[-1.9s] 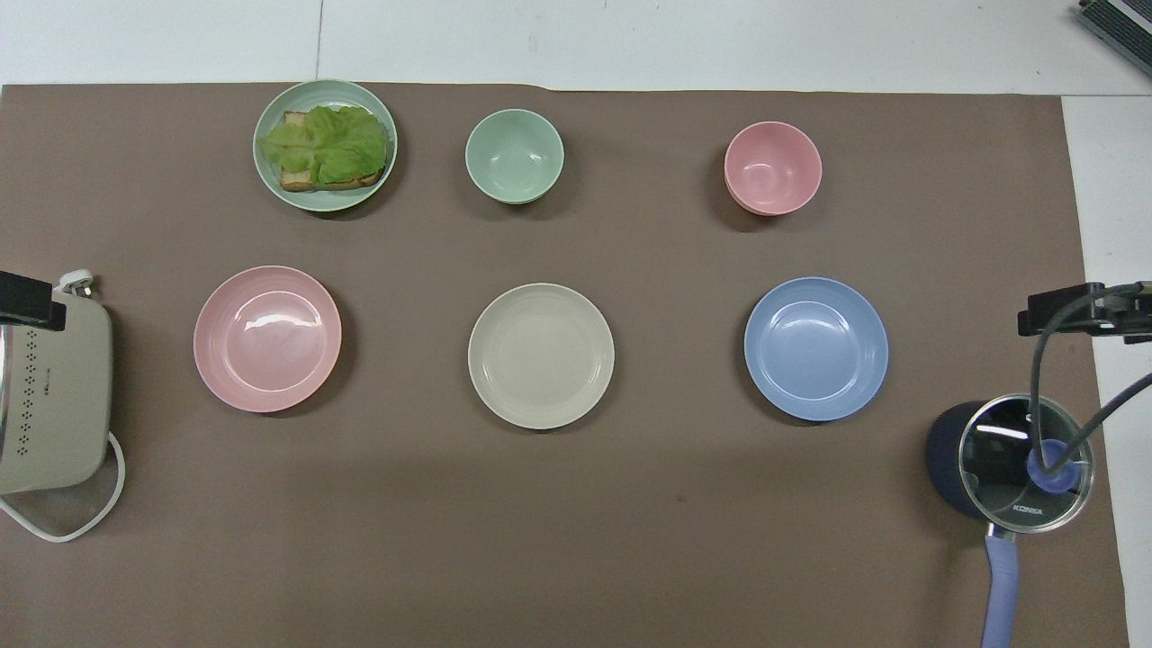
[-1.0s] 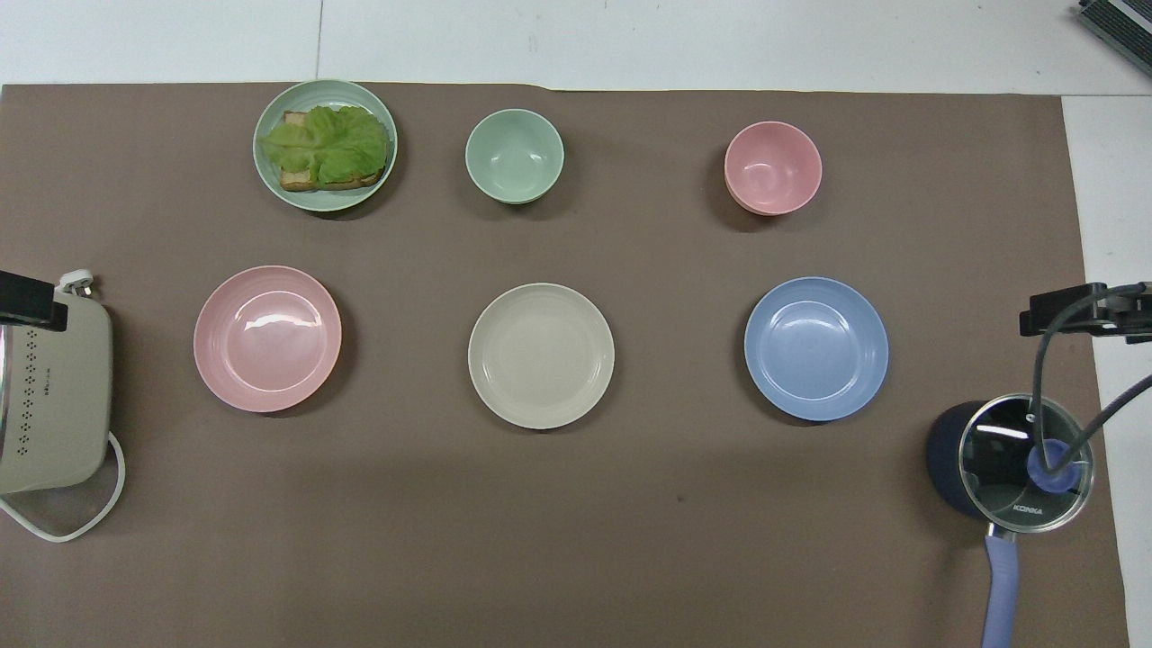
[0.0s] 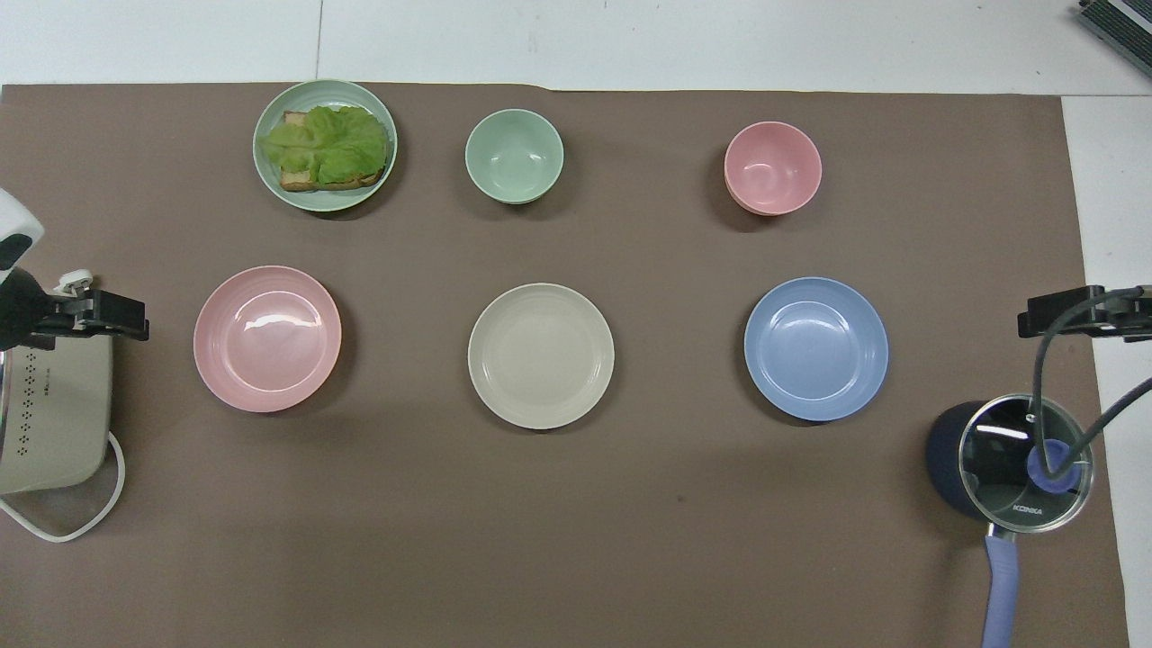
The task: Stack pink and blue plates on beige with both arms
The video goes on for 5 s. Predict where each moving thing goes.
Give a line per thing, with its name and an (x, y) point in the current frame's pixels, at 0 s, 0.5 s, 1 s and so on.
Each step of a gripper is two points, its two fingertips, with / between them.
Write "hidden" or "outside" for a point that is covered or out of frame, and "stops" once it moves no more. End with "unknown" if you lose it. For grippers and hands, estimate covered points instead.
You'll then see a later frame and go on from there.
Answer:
pink plate: (268, 338) (268, 338) (268, 338) (268, 338) (264, 340) (264, 339) (263, 337) (308, 328) (409, 331) (489, 328) (528, 336)
robot's left gripper: (137, 327)/(48, 337) (190, 328)/(115, 338) (209, 334)/(141, 345) (226, 347)/(161, 358) (215, 351)/(187, 356) (200, 350)/(189, 352) (179, 347)/(176, 347) (222, 336)/(218, 336) (344, 330)/(340, 330) (436, 334)/(433, 334) (460, 343)/(457, 343)

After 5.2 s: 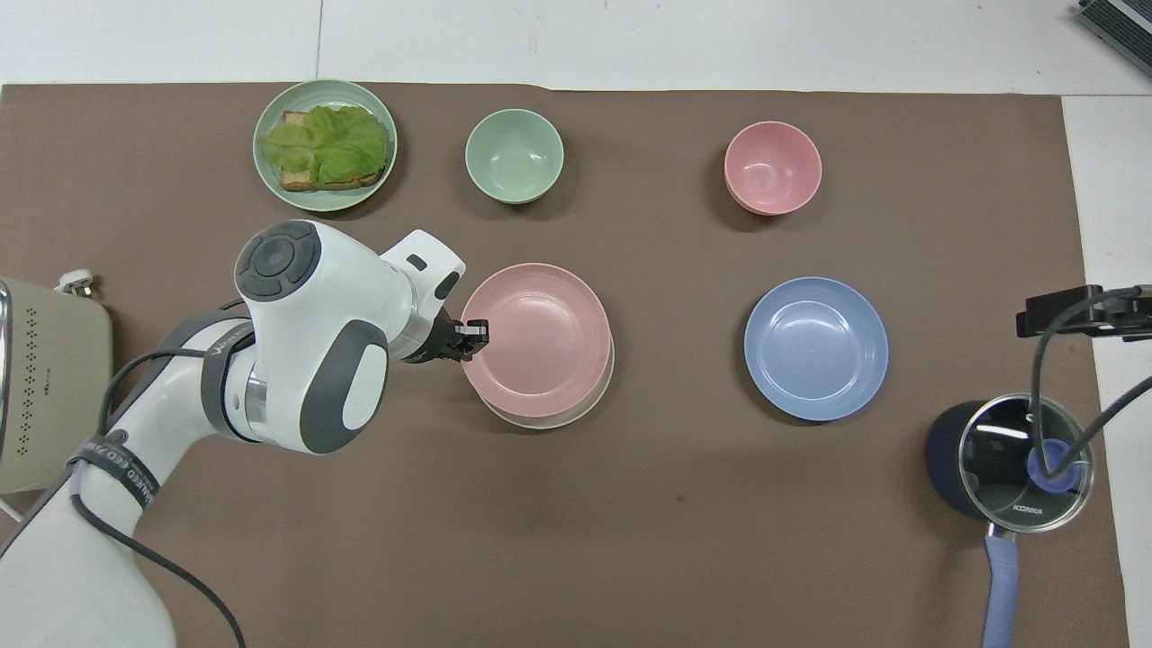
blue plate: (815, 349) (815, 349) (815, 349) (815, 349) (815, 349) (815, 349) (815, 350) (815, 351) (812, 348) (738, 338) (617, 337)
robot's left gripper: (464, 348)/(461, 349) (475, 349)/(451, 352) (488, 338)/(425, 347) (366, 295)/(294, 303) (223, 261)/(141, 267) (154, 269)/(62, 274) (115, 284)/(13, 288) stops
robot's right gripper: (1124, 329)/(1026, 325) (1125, 329)/(1026, 325) (1126, 330)/(1027, 325) (1044, 316)/(959, 316) (958, 321)/(889, 327) (912, 345)/(851, 351) (892, 347)/(860, 351) (882, 339)/(878, 339) (899, 327)/(896, 328) (817, 316)/(813, 317) (687, 321)/(684, 322)

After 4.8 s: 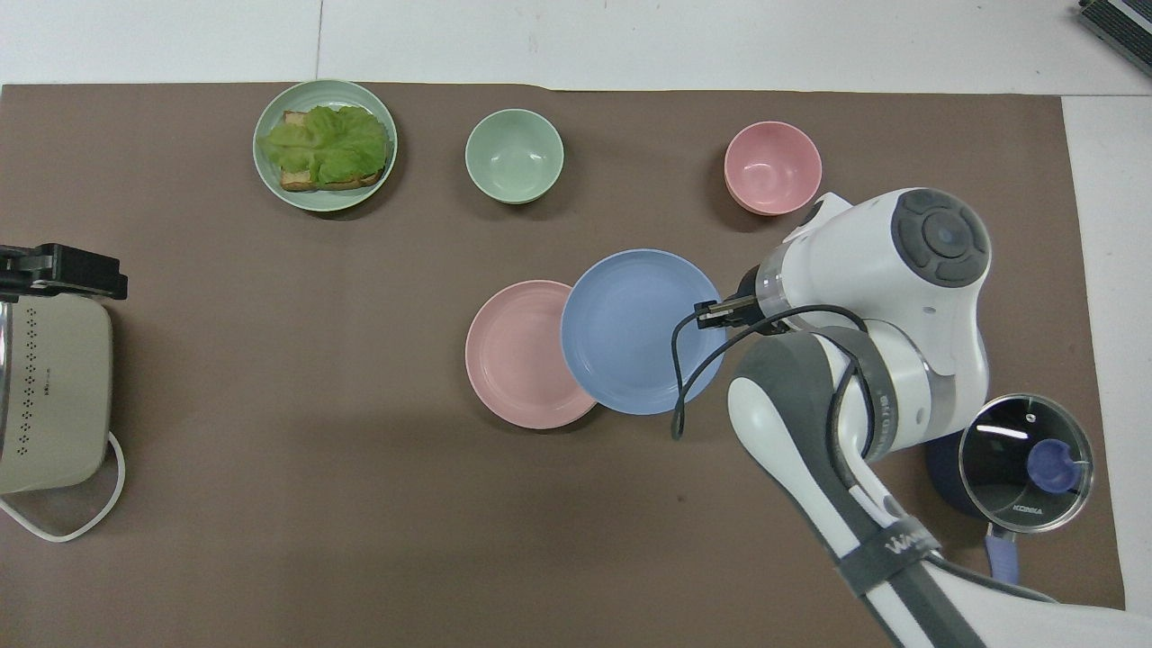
blue plate: (644, 331) (569, 347) (558, 355) (549, 359) stops
robot's right gripper: (716, 318)/(712, 318) (646, 338)/(642, 338) (630, 350)/(626, 351) (620, 348)/(617, 349) (620, 349)/(617, 350) (619, 346)/(616, 346) (611, 345)/(608, 345) (613, 345)/(607, 346) (642, 333)/(592, 340) (758, 279)/(693, 289) (876, 277)/(800, 269)

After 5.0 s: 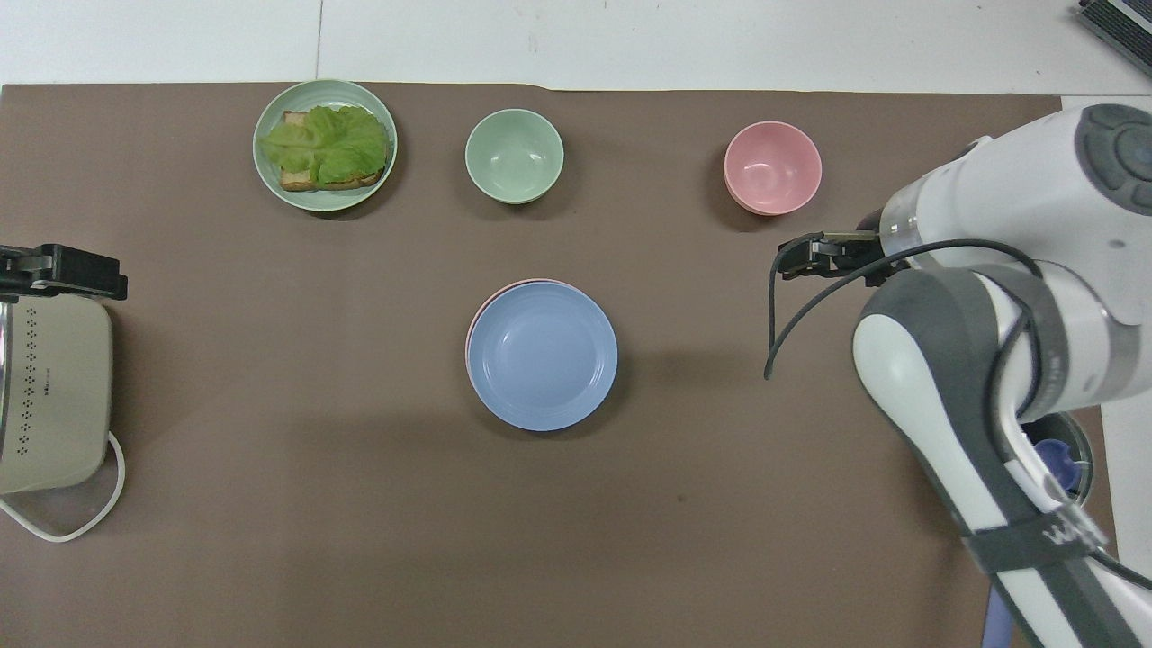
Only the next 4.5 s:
robot's right gripper: (866, 276)/(790, 270) (1020, 302)/(937, 284) (1102, 334)/(1019, 318) (1110, 333)/(1023, 321) outside/(1072, 326) outside/(1056, 319) outside/(1051, 319) outside/(1055, 332) (1147, 333)/(1047, 336) (1143, 334)/(1043, 339)

